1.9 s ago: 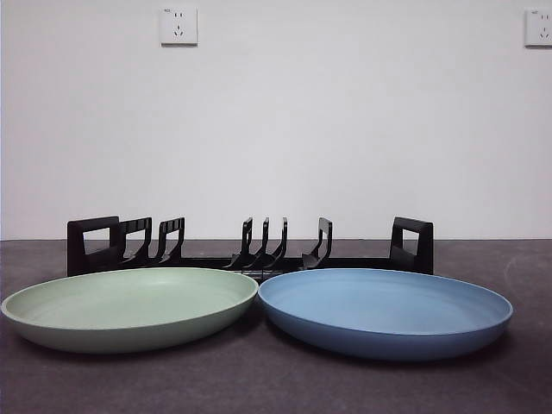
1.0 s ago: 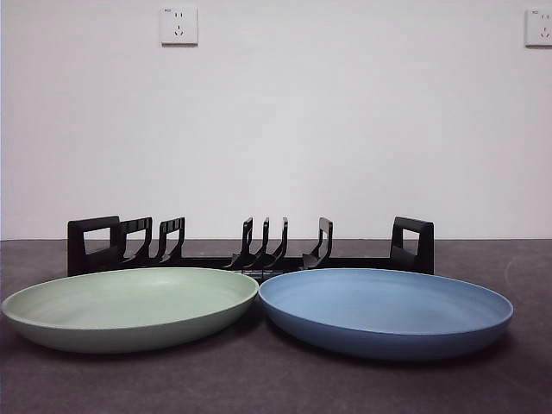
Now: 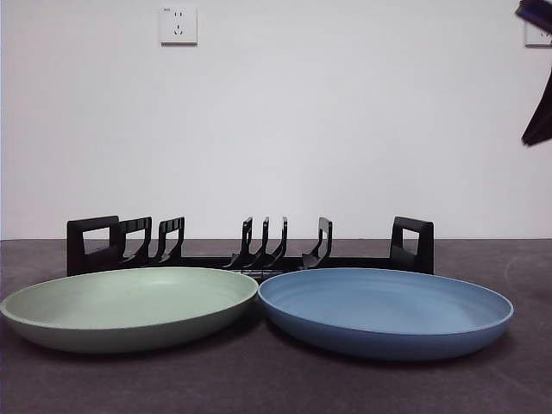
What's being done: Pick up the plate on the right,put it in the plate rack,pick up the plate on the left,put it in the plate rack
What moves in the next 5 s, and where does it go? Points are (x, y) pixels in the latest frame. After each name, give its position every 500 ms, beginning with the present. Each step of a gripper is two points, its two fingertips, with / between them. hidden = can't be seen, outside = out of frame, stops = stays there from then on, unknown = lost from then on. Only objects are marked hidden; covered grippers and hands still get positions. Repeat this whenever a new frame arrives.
blue plate: (386, 312) (386, 312) (389, 314) (384, 237) (365, 180) (361, 168) (318, 164) (236, 93) (172, 88) (156, 135) (150, 168)
left gripper: outside outside (140, 33)/(167, 23) (210, 35)/(226, 25) (264, 143)/(273, 107) (295, 196)/(295, 162) (298, 186)/(293, 165) (243, 63)/(236, 51) (180, 47)/(173, 38) (166, 95)/(159, 86) (161, 133)/(154, 124)
right gripper: (524, 142)/(550, 155) (491, 232)/(519, 245) (476, 302)/(493, 311) (471, 235)/(479, 242) (457, 176)/(465, 185) (462, 164)/(470, 174) (420, 90)/(447, 113) (426, 26)/(465, 47) (438, 15)/(474, 32) stops

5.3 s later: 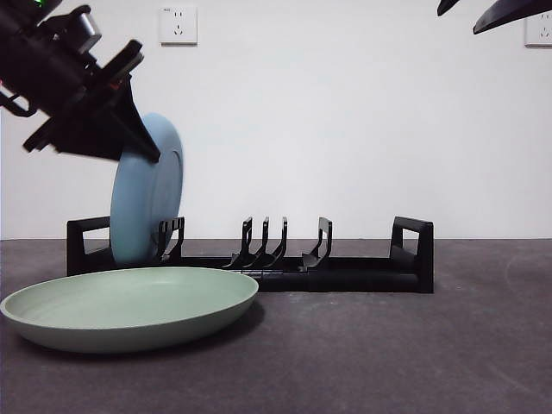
blue plate: (147, 191) (158, 194) stops
green plate: (129, 309) (129, 309) (129, 309) (129, 309) (137, 299) (191, 225) (254, 149) (272, 143) (295, 127) (327, 90) (308, 94)
left gripper: (158, 160)/(151, 149) (113, 96)/(147, 74) outside outside outside outside (239, 91)/(249, 75) (290, 158)/(291, 137) (301, 143)/(297, 124) (356, 64)/(349, 52) (321, 44)/(313, 35)
right gripper: (438, 15)/(474, 33) (373, 28)/(402, 59) (290, 160)/(323, 187) (251, 276)/(283, 293) (254, 289)/(270, 300) (302, 226)/(310, 231) (352, 155)/(360, 160) (368, 132)/(377, 139) (384, 91)/(394, 102) outside outside

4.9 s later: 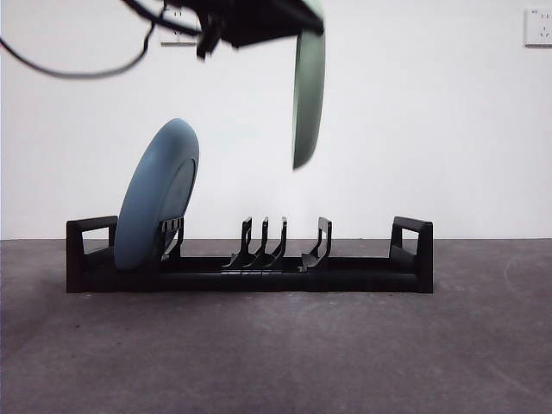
green plate: (309, 82) (304, 162) (307, 195) (318, 199) stops
left gripper: (322, 32)/(313, 23) (318, 114)/(311, 105) (311, 153)/(319, 138) (289, 103)/(313, 86) (270, 19)/(284, 13) outside outside outside outside outside outside
right gripper: outside outside outside outside outside (519, 12)/(545, 0) (544, 13)/(550, 0) outside outside outside outside

